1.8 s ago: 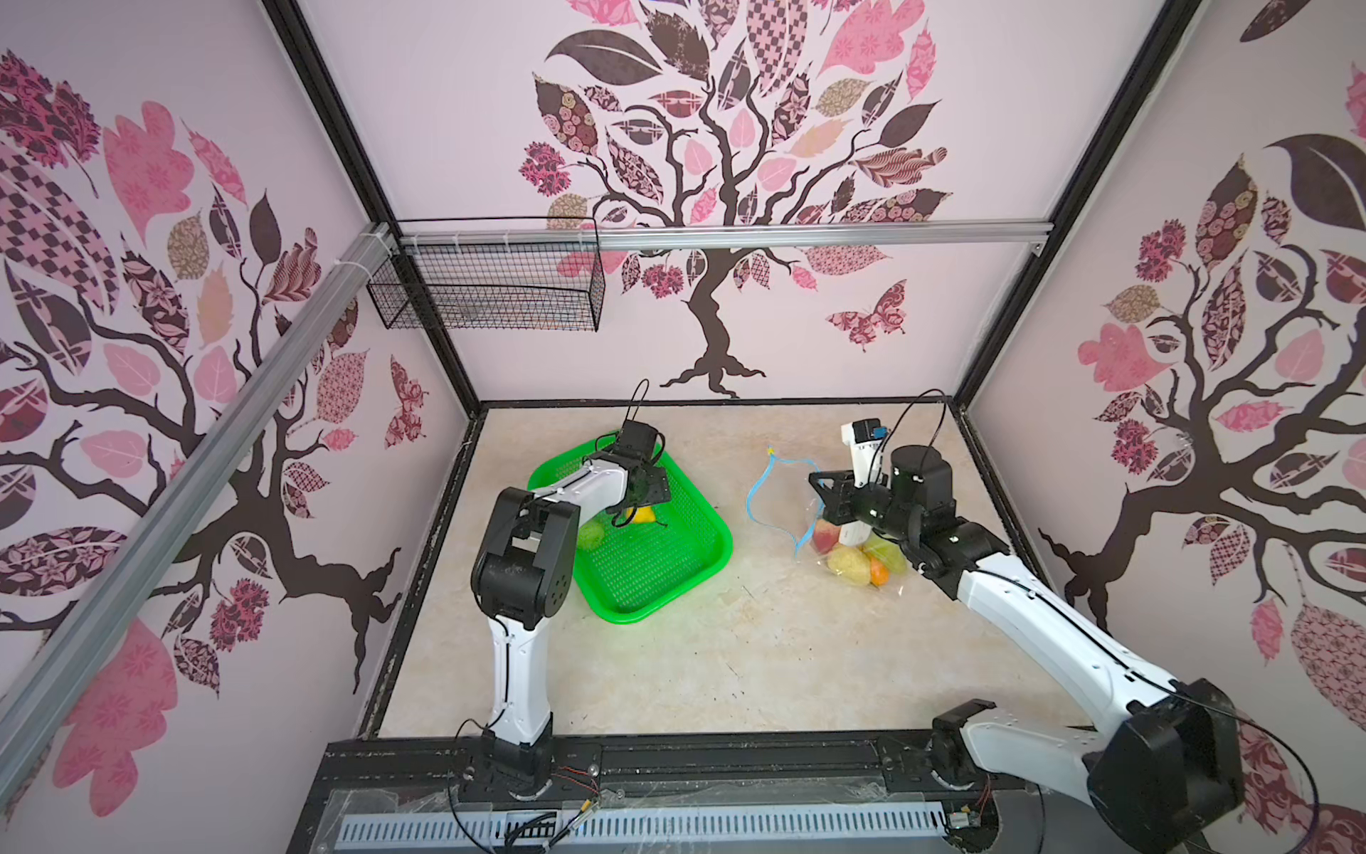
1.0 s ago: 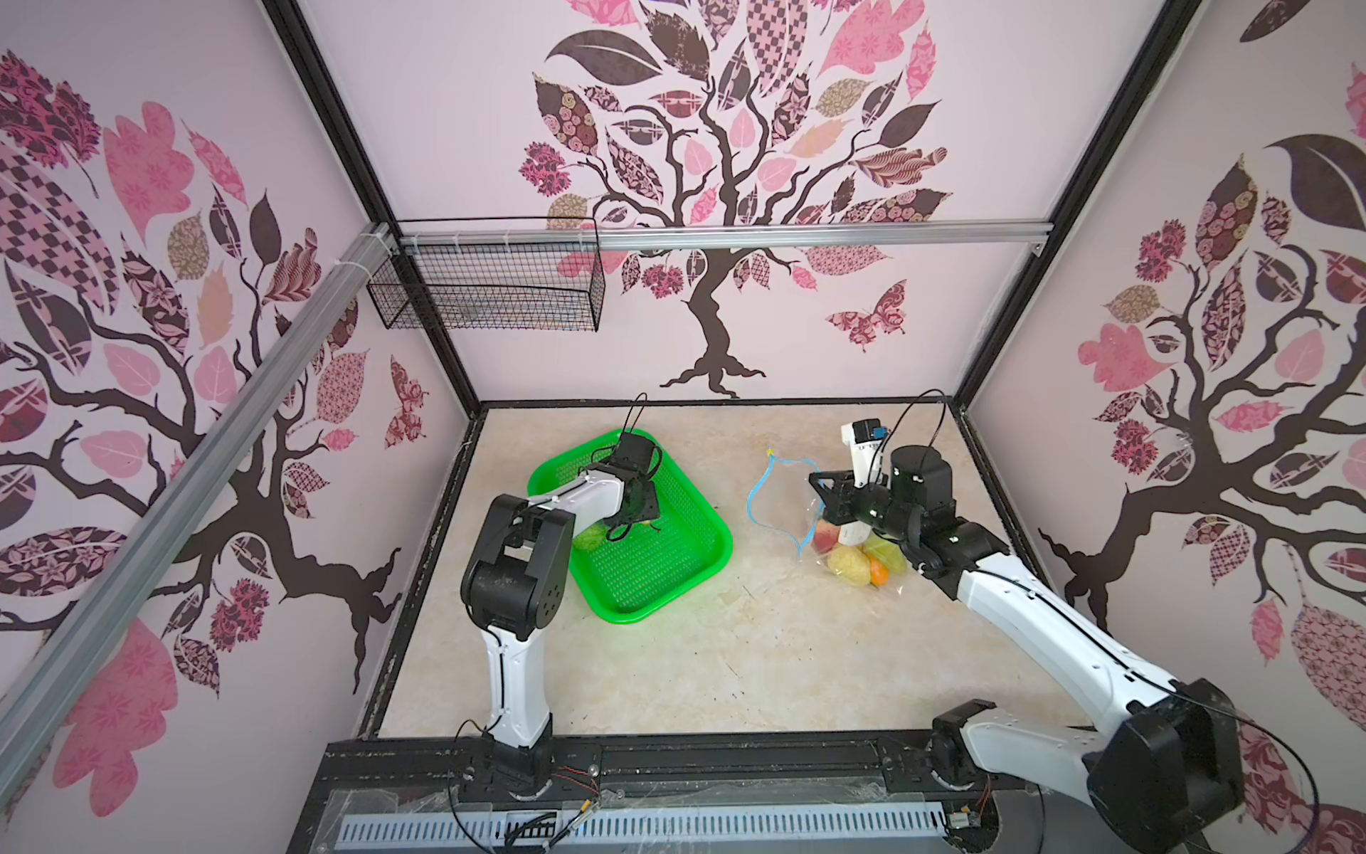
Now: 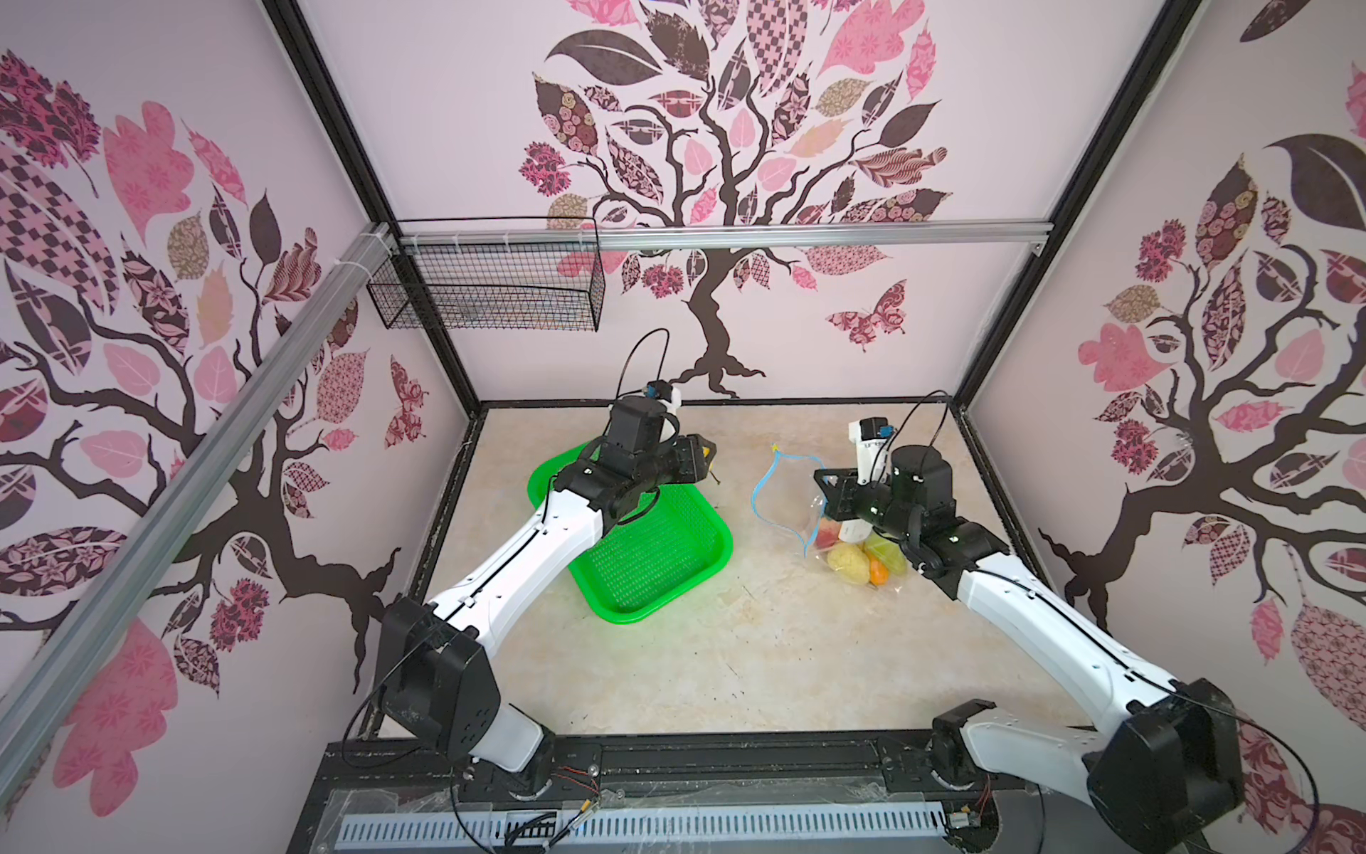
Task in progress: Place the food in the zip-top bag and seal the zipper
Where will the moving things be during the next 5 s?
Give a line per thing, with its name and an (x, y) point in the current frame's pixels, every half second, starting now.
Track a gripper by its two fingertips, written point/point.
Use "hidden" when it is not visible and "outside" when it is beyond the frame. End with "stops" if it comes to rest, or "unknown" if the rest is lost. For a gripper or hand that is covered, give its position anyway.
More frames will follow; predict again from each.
yellow toy fruit: (702, 455) (775, 487) (795, 510) (816, 532) stops
green toy fruit: hidden (583, 525) (583, 525) (583, 525) hidden (587, 534) (595, 532) (617, 527) (636, 527) (640, 527) (659, 506)
robot's left gripper: (690, 452)/(714, 450) (765, 482)/(787, 485) (779, 504)/(800, 507) (771, 504)/(814, 512) (718, 473)/(765, 474) (580, 491)/(632, 481) (565, 522)/(616, 519) (592, 522)/(641, 520) (599, 519)/(647, 520) (615, 520)/(656, 523) (627, 513)/(655, 515)

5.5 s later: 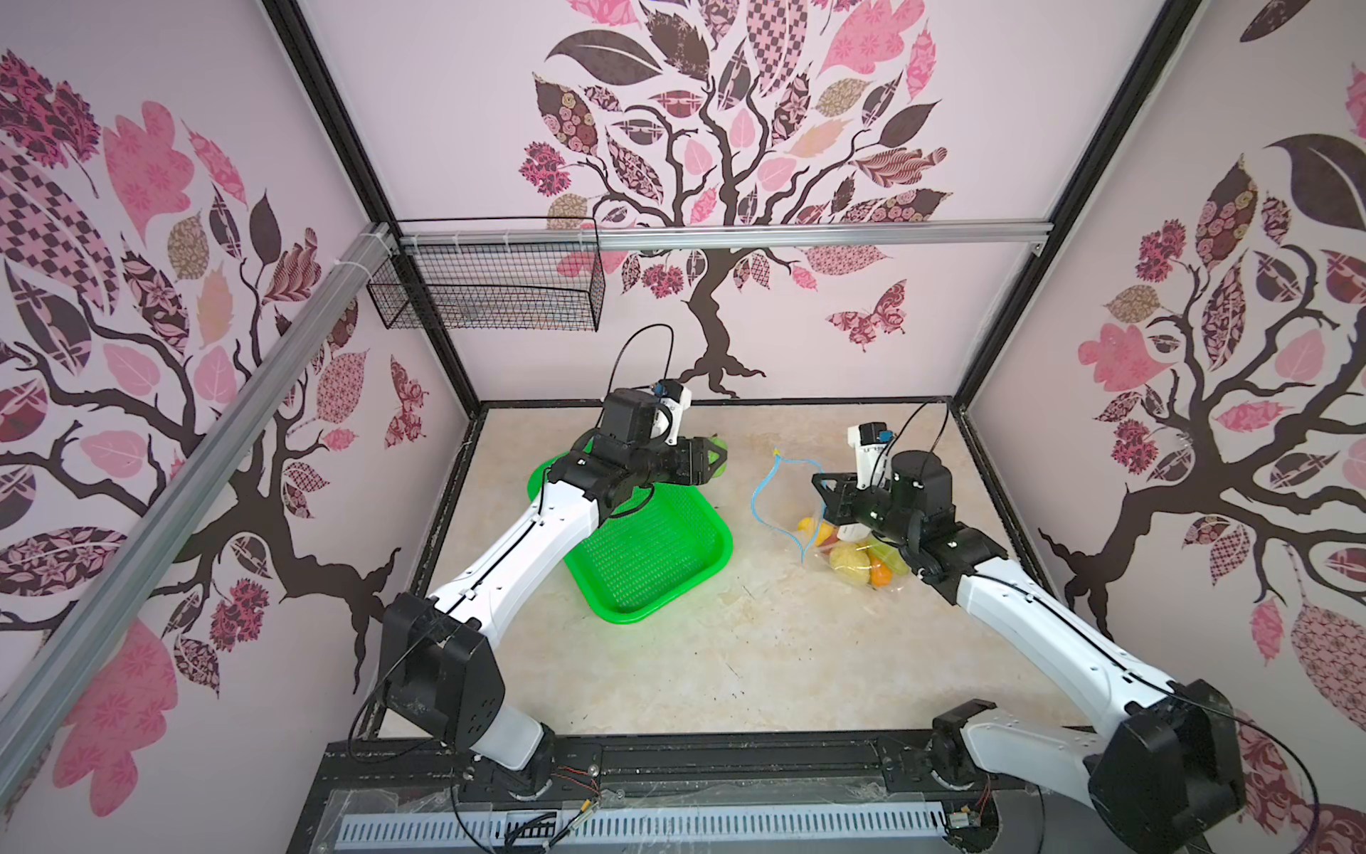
green toy fruit: (713, 455) (781, 491) (793, 518) stops
robot's left gripper: (697, 454)/(724, 456) (771, 490)/(797, 497) (766, 496)/(802, 508) (757, 469)/(802, 481) (626, 446)/(676, 445) (568, 469)/(617, 475) (560, 485)/(607, 488) (567, 495)/(614, 495) (580, 502)/(627, 505) (574, 495)/(620, 487) (586, 495)/(623, 485)

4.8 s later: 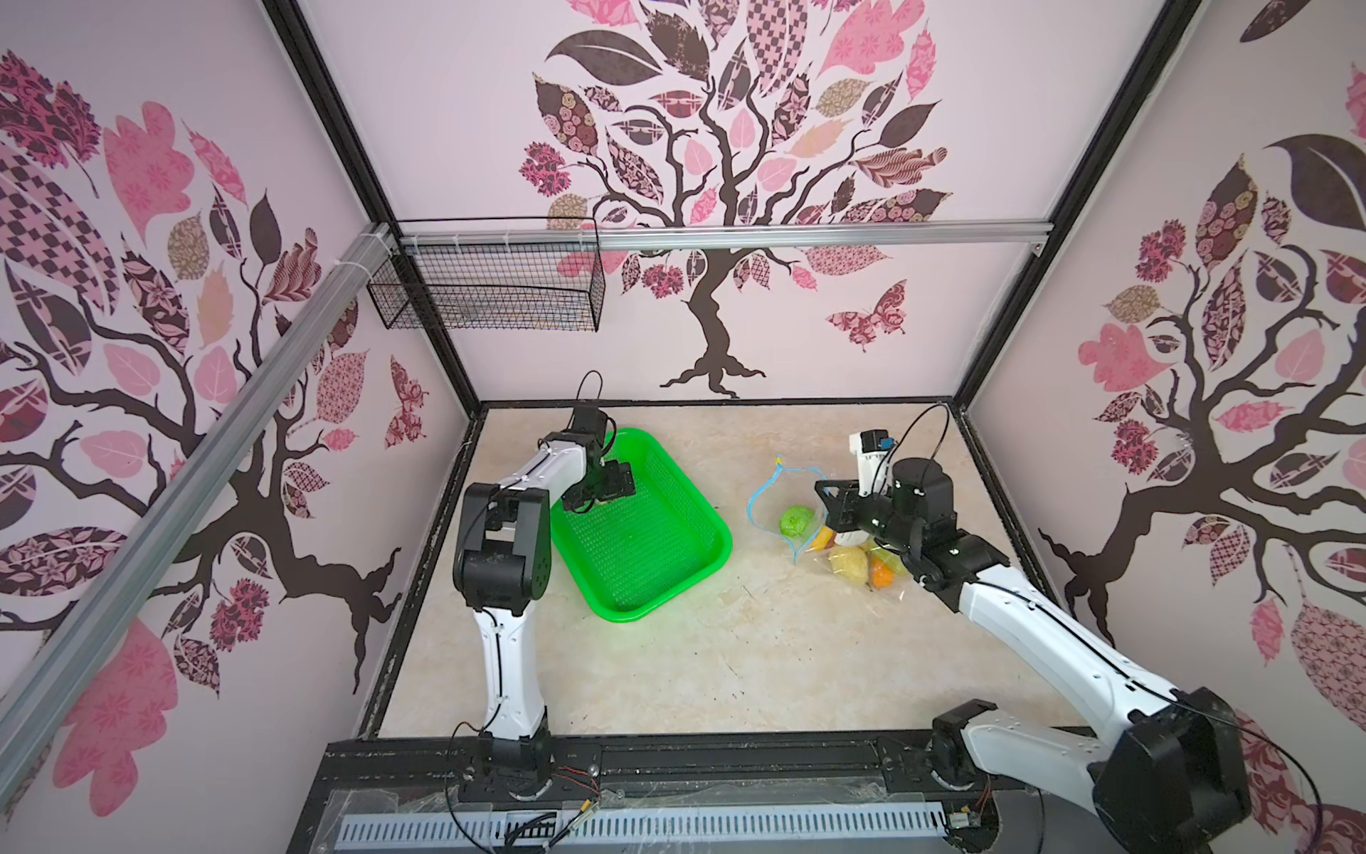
red toy strawberry: hidden (605, 491) (629, 468) (715, 473) (772, 488) (780, 512) stops
green plastic basket: (632, 527) (632, 527) (632, 527) (632, 527) (632, 527) (632, 527) (632, 527) (632, 527) (615, 532) (587, 543) (572, 549)
robot's left gripper: (582, 501)/(625, 490) (593, 493)/(617, 487) (614, 467)/(639, 463) (724, 462)/(749, 468) (762, 492)/(786, 499) (766, 498)/(805, 506) (710, 439)/(762, 447) (696, 478)/(742, 482) (688, 488)/(734, 489) (656, 492)/(700, 493) (743, 483)/(764, 488)

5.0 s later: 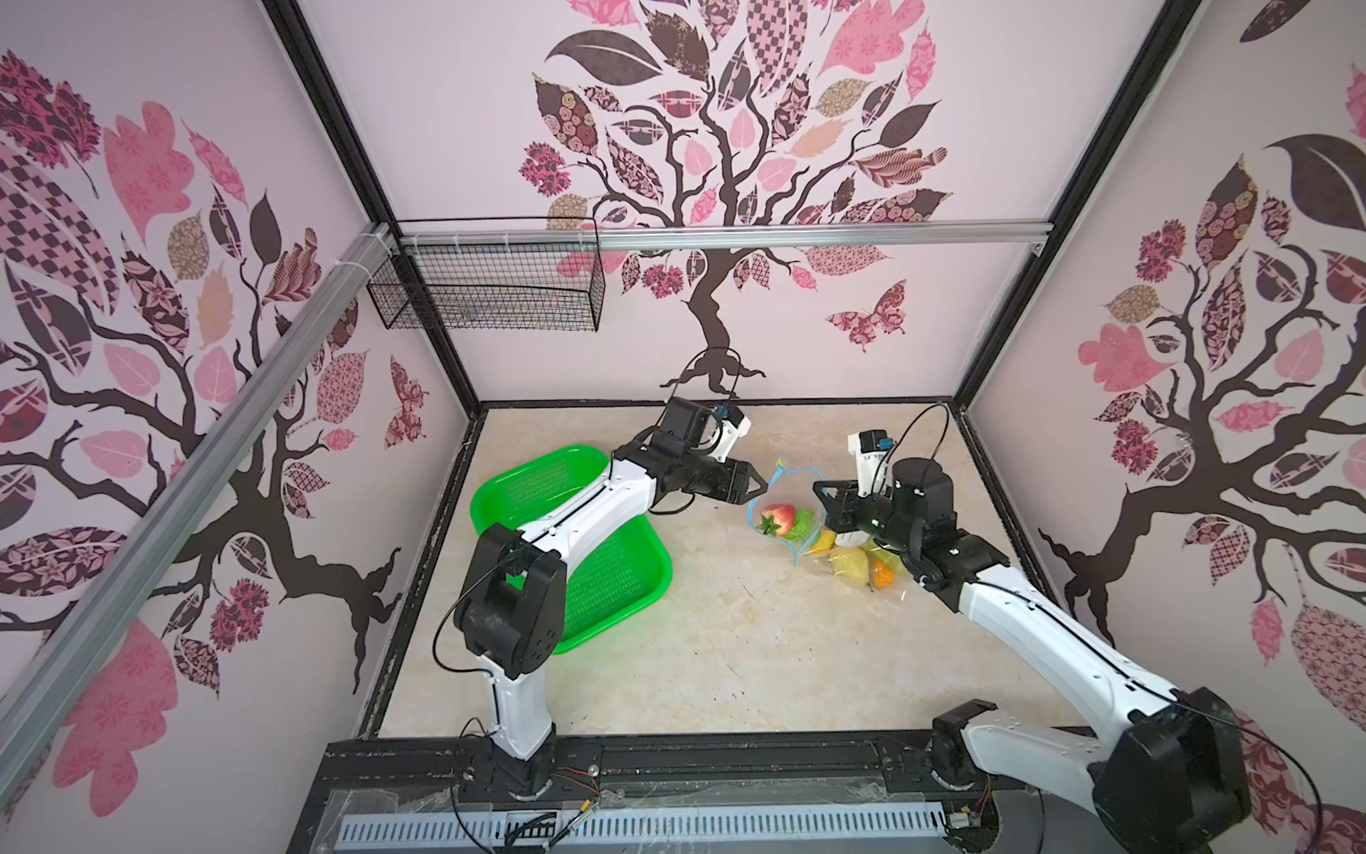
yellow toy fruit: (820, 540) (807, 544) (763, 531) (701, 516) (702, 530) (701, 527) (702, 521) (704, 514) (706, 520) (708, 530) (698, 532)
green toy fruit: (800, 523) (802, 521) (781, 517) (745, 545) (750, 561) (753, 552) (755, 543) (757, 533) (759, 538) stops
red toy strawberry: (777, 519) (779, 508) (753, 505) (703, 535) (703, 551) (703, 548) (707, 541) (712, 533) (715, 540) (717, 551) (710, 553)
clear zip-top bag with blue zipper: (828, 532) (816, 519) (788, 502) (747, 516) (745, 531) (746, 525) (749, 517) (751, 510) (756, 516) (761, 525) (759, 527)
round orange toy fruit: (881, 574) (858, 566) (798, 549) (721, 559) (731, 575) (738, 568) (744, 560) (750, 552) (755, 559) stops
pale yellow toy potato: (850, 564) (834, 558) (782, 543) (707, 560) (713, 585) (719, 579) (726, 570) (733, 561) (737, 568) (740, 579) (736, 579)
white and green toy cabbage: (871, 549) (857, 539) (845, 532) (745, 581) (746, 576) hidden hidden hidden hidden (745, 551) (740, 547)
robot's left gripper: (743, 483)/(764, 488) (761, 492)/(762, 492) (750, 453)/(751, 453) (753, 471)/(753, 471) (751, 466)/(752, 466) (752, 459)/(753, 459) (713, 450)/(747, 440) (645, 404)/(681, 402) (683, 415)/(707, 441) (715, 441)/(728, 465) (725, 449)/(725, 450)
robot's right gripper: (815, 485)/(816, 485) (815, 485)/(816, 485) (810, 452)/(810, 452) (779, 481)/(780, 481) (761, 505)/(782, 491) (743, 500)/(772, 477) (756, 478)/(757, 478) (745, 474)/(746, 474) (755, 488)/(755, 487) stops

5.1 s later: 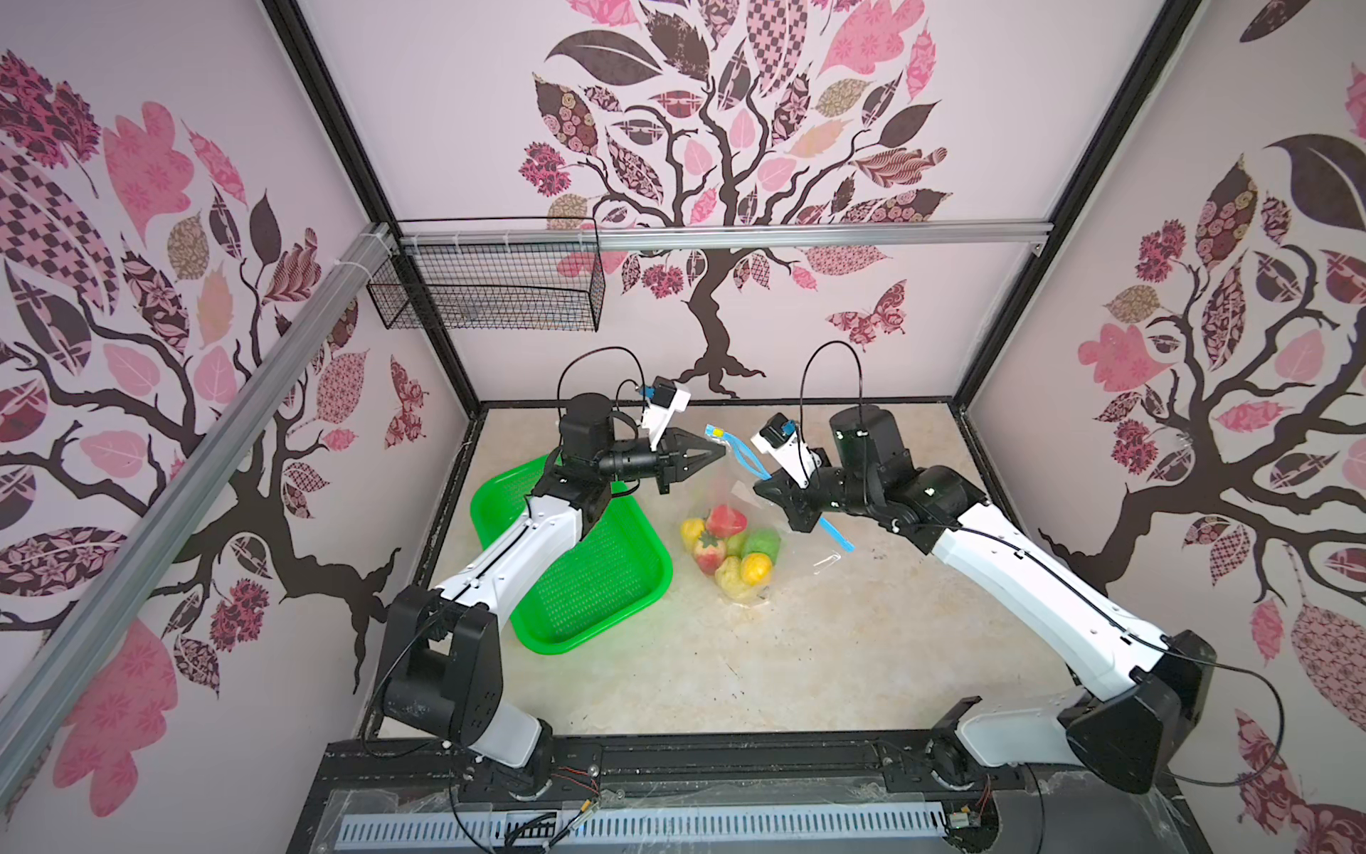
robot's right gripper: (756, 489)/(756, 488) (741, 460)/(755, 441) (706, 449)/(718, 434) (711, 446)/(728, 427) (714, 445)/(722, 437) (716, 446)/(720, 441) (722, 452)/(725, 448) (723, 454)/(727, 448) (731, 467)/(736, 462) (737, 476)/(746, 467) (728, 467)/(746, 447)

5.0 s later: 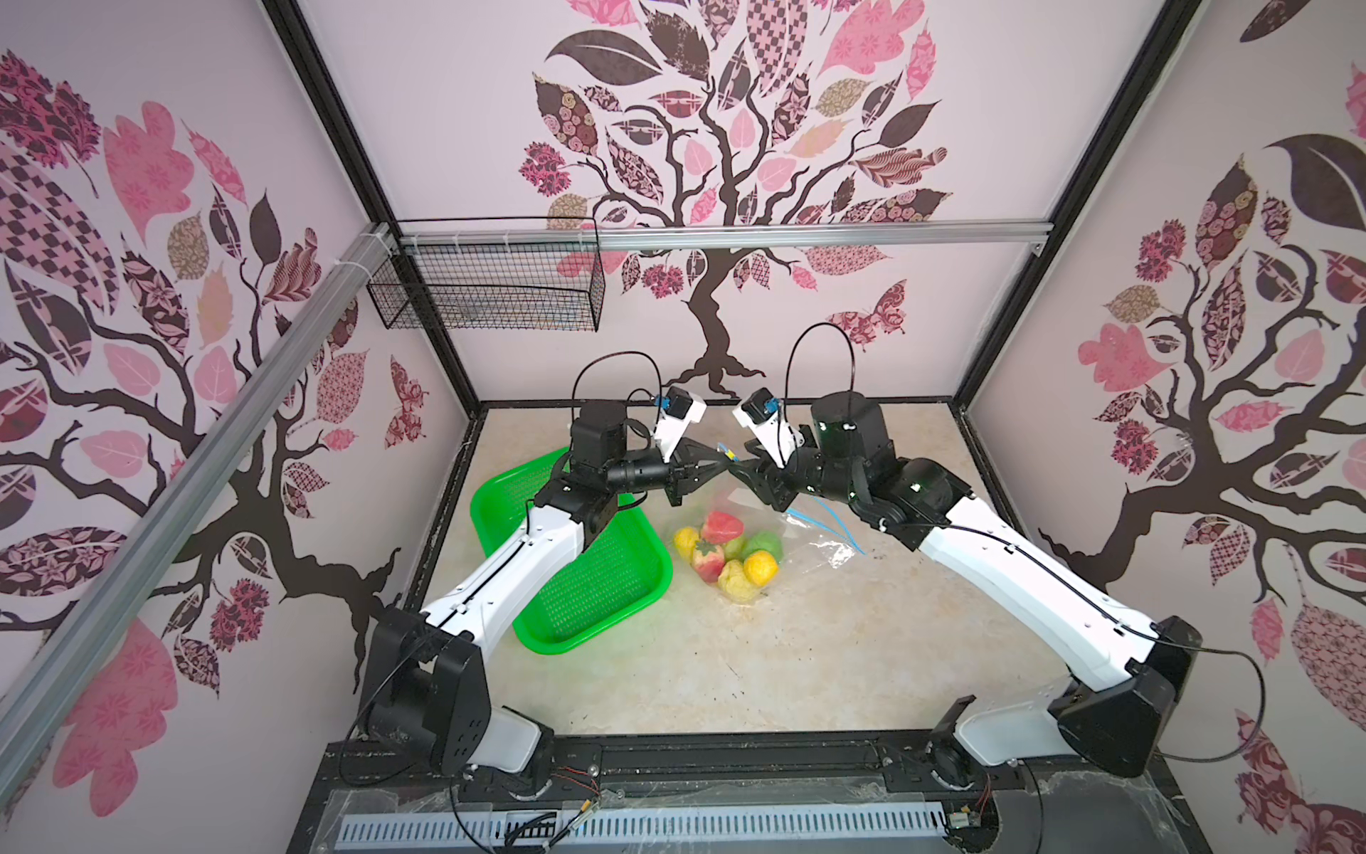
yellow toy fruit: (687, 542) (687, 544) (687, 544) (687, 544) (687, 544) (685, 551) (683, 555) (666, 517) stops
green toy fruit: (762, 549) (762, 549) (762, 549) (762, 549) (762, 549) (760, 549) (760, 551) (741, 534) stops
red toy strawberry: (709, 562) (706, 562) (706, 562) (706, 562) (706, 562) (706, 568) (709, 572) (685, 538) stops
clear zip-top bag with blue zipper: (758, 529) (760, 532) (760, 532) (760, 532) (760, 532) (760, 534) (758, 534) (741, 515) stops
round orange toy fruit: (760, 568) (760, 564) (760, 564) (760, 564) (760, 564) (762, 564) (764, 568) (738, 555) stops
pale yellow toy potato: (736, 581) (736, 581) (736, 581) (736, 581) (736, 581) (738, 583) (741, 587) (713, 562) stops
pink-red toy peach: (721, 527) (721, 527) (721, 527) (721, 527) (721, 527) (719, 534) (717, 538) (704, 508) stops
white and green toy cabbage: (736, 549) (736, 549) (736, 549) (736, 549) (736, 549) (734, 553) (732, 557) (715, 534) stops
robot's left gripper: (734, 460)/(734, 461) (735, 466)/(736, 466) (735, 466)/(735, 466) (735, 466)/(736, 467) (734, 466)/(734, 466) (734, 467)/(735, 468) (736, 468)/(736, 469) (723, 450)/(723, 450) (718, 437)/(718, 438) stops
robot's right gripper: (728, 467)/(746, 447) (725, 456)/(741, 436) (727, 459)/(737, 448) (724, 462)/(736, 447) (727, 458)/(729, 455) (734, 464)/(737, 461) (744, 469)/(747, 466) (753, 473)/(756, 469) (767, 491)/(770, 488) (788, 524)/(792, 522) (808, 550)/(812, 548)

